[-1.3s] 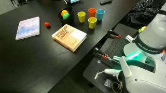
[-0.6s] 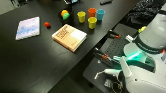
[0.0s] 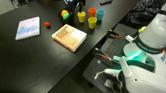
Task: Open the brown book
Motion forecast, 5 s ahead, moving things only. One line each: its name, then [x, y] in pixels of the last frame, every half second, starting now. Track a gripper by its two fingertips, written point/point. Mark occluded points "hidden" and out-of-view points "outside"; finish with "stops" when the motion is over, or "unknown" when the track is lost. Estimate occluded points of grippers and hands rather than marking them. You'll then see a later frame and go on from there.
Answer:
brown and white book: [69, 38] [69, 38] [69, 38] [69, 38] [69, 38] [69, 37] [69, 37] [69, 36] [68, 36] [66, 38] [63, 42]
gripper: [80, 13]/[72, 17] [80, 20]/[73, 22] [81, 27]/[76, 30] [79, 29]/[74, 33] [77, 31]/[72, 34] [76, 31]/[70, 33] [74, 29]/[68, 31] [71, 26]/[64, 28] [64, 26]/[55, 28] [56, 27]/[47, 30] [49, 33]/[39, 37]

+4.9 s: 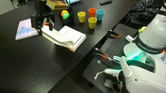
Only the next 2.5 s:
brown and white book: [65, 39] [60, 46] stops
gripper: [51, 30]/[41, 35] [45, 40]/[34, 46] [45, 52]/[39, 62] [46, 52]/[43, 63] [57, 36]/[55, 44] [68, 29]/[66, 37]

